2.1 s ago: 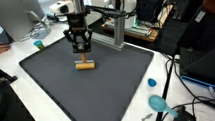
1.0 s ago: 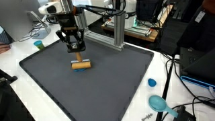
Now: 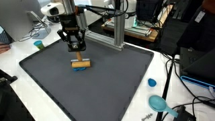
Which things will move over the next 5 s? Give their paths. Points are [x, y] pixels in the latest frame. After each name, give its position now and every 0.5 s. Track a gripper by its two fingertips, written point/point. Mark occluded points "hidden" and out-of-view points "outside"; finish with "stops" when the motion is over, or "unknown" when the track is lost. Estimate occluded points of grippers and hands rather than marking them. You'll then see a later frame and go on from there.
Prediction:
wooden roller with black mount: [79, 56] [79, 55] [79, 54] [75, 49] [75, 47] [80, 55] [80, 57] [79, 60] [74, 56] [68, 46] [72, 49]
gripper: [73, 48]/[80, 47] [73, 47]/[81, 47] [73, 46]/[80, 46] [69, 40]/[76, 40] [68, 36]/[77, 36] [74, 46]/[82, 46] [75, 48]/[83, 49] [75, 49]/[82, 50] [72, 50]/[79, 51] [62, 24]/[70, 24] [66, 25]/[74, 25]

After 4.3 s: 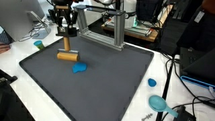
wooden roller with black mount: [67, 45] [71, 48] [75, 50] [77, 53] [78, 55] [77, 52] [67, 44] [66, 35] [84, 20] [89, 14] [95, 14]
gripper: [62, 32]/[70, 33] [67, 23]/[75, 23] [70, 35]/[76, 36] [72, 42]/[78, 44] [73, 45]/[79, 46] [75, 43]/[81, 45] [60, 30]/[67, 32] [60, 21]/[68, 22] [79, 6]/[87, 5] outside/[90, 0] [91, 1]/[97, 1]

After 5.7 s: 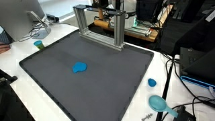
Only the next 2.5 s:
wooden roller with black mount: [101, 14] [106, 13] [107, 14] [108, 16] [109, 15] [108, 17]
gripper: [96, 2]/[101, 3] outside/[107, 0] [102, 2]/[108, 3] [104, 5]/[111, 6] [102, 3]/[114, 4] [102, 1]/[115, 1]

